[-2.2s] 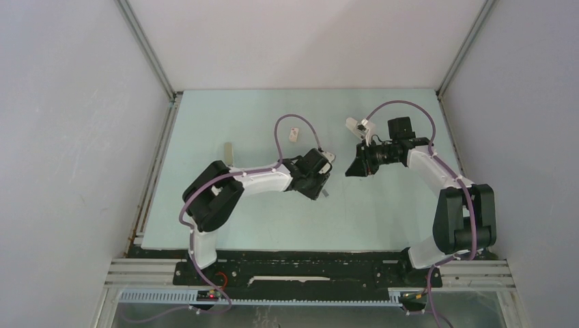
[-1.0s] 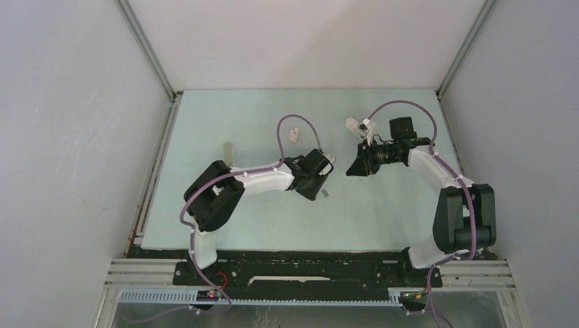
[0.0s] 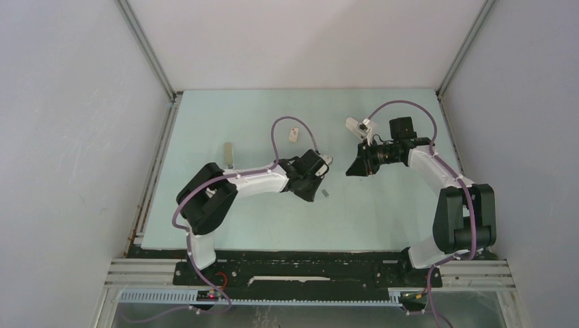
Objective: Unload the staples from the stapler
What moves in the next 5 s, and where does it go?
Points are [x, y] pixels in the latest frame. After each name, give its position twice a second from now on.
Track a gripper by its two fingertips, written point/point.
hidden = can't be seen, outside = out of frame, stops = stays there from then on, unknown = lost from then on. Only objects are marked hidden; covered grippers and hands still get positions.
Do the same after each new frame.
small metal staple strip: hidden hidden hidden [317, 187] [316, 185] [314, 180] [311, 172] [310, 165] [308, 160] [308, 152] [307, 147]
robot's left gripper: [310, 197]/[312, 198] [311, 192]/[313, 193] [313, 191]/[314, 191] [314, 187]/[315, 187] [313, 188]/[315, 188] [311, 182]/[312, 182] [308, 173]/[309, 173] [309, 165]/[309, 165] [307, 162]/[308, 162] [307, 153]/[307, 153] [305, 148]/[306, 148]
robot's right gripper: [347, 173]/[349, 171] [346, 173]/[348, 171] [346, 173]/[348, 171] [346, 173]/[348, 171] [343, 173]/[345, 171] [339, 168]/[341, 166] [336, 155]/[337, 153] [335, 150]/[336, 148] [335, 145]/[336, 144] [333, 137]/[334, 135] [330, 136]/[330, 135]

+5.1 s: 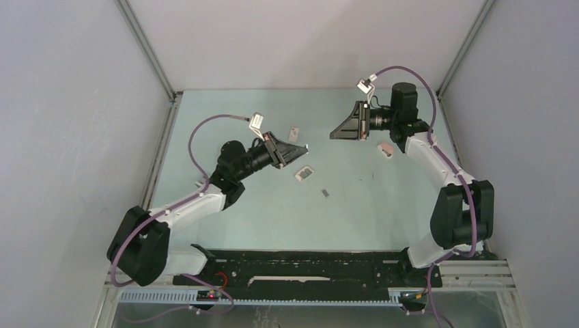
small metal staple strip: [307, 147] [303, 141] [301, 147] [303, 158] [304, 165] [303, 170] stops
robot's left gripper: [305, 148]/[306, 148] [302, 142]/[302, 142] [299, 149]/[299, 149] [301, 162]/[303, 161] [303, 166]/[304, 165] [301, 169]/[302, 168] [305, 170]/[307, 169] [305, 170]/[306, 169] [303, 173]/[305, 172] stops
robot's right gripper: [329, 136]/[330, 135] [319, 134]/[319, 133] [332, 140]/[333, 139] [343, 151]/[345, 150] [346, 155]/[349, 154] [333, 165]/[335, 165] [333, 166]/[335, 166] [337, 164]/[339, 164] stops

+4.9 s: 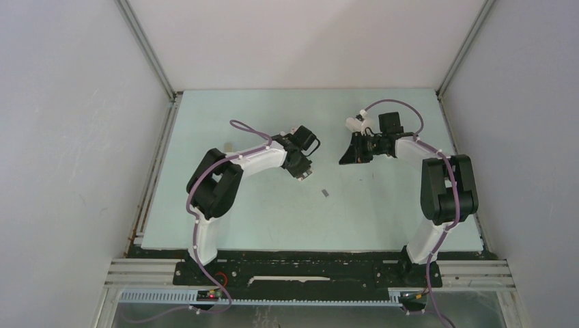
robot's left gripper: [303, 174]/[306, 172] [303, 174]/[306, 172] [303, 172]/[306, 169] [282, 164]/[292, 161] [243, 174]/[265, 165] [240, 180]/[259, 170] stops
robot's right gripper: [340, 162]/[342, 162] [341, 162]/[343, 162] [340, 163]/[343, 163] [339, 165]/[342, 163] [328, 190]/[331, 184] [324, 194]/[328, 188] [322, 196]/[327, 191] [322, 193]/[327, 188] [323, 193]/[326, 190] [324, 192]/[325, 191] [318, 186]/[319, 184]

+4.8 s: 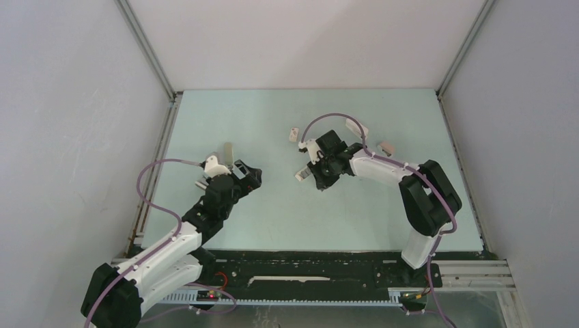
small metal staple strip: [322, 189] [315, 184] [307, 175] [304, 171] [302, 169] [300, 167] [303, 173] stops
robot's right gripper: [319, 187]/[320, 186] [314, 183]/[315, 182] [305, 171]/[306, 169] [299, 166]/[300, 165] [292, 162]/[293, 161] [297, 164]/[298, 163] [300, 171]/[301, 170] stops

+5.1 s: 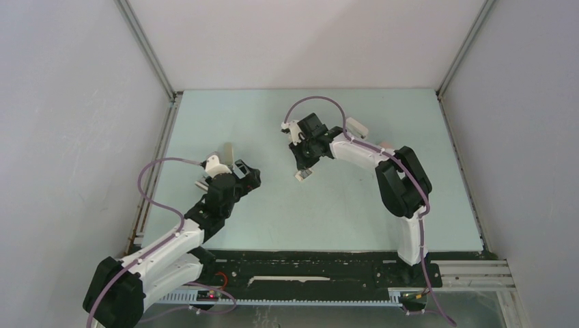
robot's left gripper: [237, 180]/[257, 170] [237, 180]/[257, 170] [237, 180]/[257, 170] [237, 180]/[257, 170] [237, 179]/[257, 169] [237, 179]/[257, 169] [237, 179]/[257, 169] [238, 179]/[258, 169] [243, 174]/[264, 168] [233, 157]/[254, 149] [221, 157]/[241, 145]
robot's right gripper: [299, 168]/[300, 167] [302, 168]/[303, 167] [304, 170]/[305, 169] [304, 170]/[305, 169] [304, 170]/[305, 169] [304, 171]/[306, 169] [303, 172]/[306, 169] [302, 170]/[306, 167] [324, 161]/[329, 156] [333, 161]/[337, 157] [336, 160]/[339, 156]

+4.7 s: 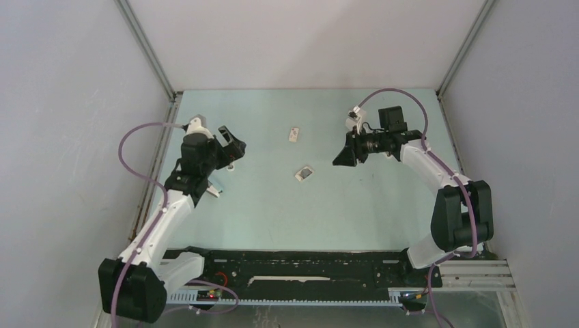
robot's left gripper: [222, 154]/[243, 144] [231, 158]/[249, 147] [266, 129]/[285, 120] [274, 125]/[292, 119] [244, 142]/[264, 137] [239, 158]/[258, 151] [243, 159]/[261, 151] [244, 157]/[262, 149] [270, 137]/[276, 132] [282, 119]/[282, 119] [285, 119]/[285, 119]
robot's right gripper: [334, 162]/[337, 158] [337, 159]/[341, 156] [339, 158]/[343, 155] [339, 154]/[344, 152] [314, 135]/[319, 136] [305, 128]/[310, 131] [298, 133]/[303, 136] [297, 133]/[302, 136] [303, 128]/[307, 130] [312, 126]/[315, 128] [319, 118]/[322, 121]

